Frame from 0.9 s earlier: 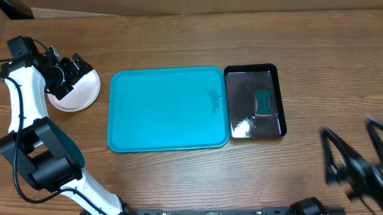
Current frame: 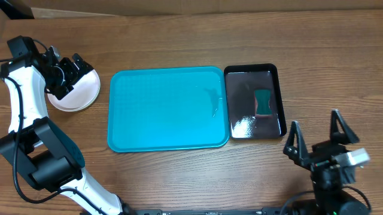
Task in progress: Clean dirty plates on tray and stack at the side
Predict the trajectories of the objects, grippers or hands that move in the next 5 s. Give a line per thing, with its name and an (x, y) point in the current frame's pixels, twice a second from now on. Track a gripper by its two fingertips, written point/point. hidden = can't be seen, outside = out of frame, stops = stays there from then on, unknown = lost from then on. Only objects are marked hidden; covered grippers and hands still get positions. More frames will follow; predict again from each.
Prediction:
robot's left gripper: (73, 88)/(92, 69) (73, 88)/(92, 69) (73, 88)/(92, 69) (73, 88)/(92, 69) (70, 80)/(93, 62) (61, 56)/(103, 45) (82, 124)/(121, 116) (67, 118)/(114, 121) (83, 117)/(123, 121) (101, 118)/(134, 118) (105, 128)/(136, 125)
robot's right gripper: (293, 115)/(333, 106) (276, 120)/(308, 116) (275, 123)/(306, 120) stops

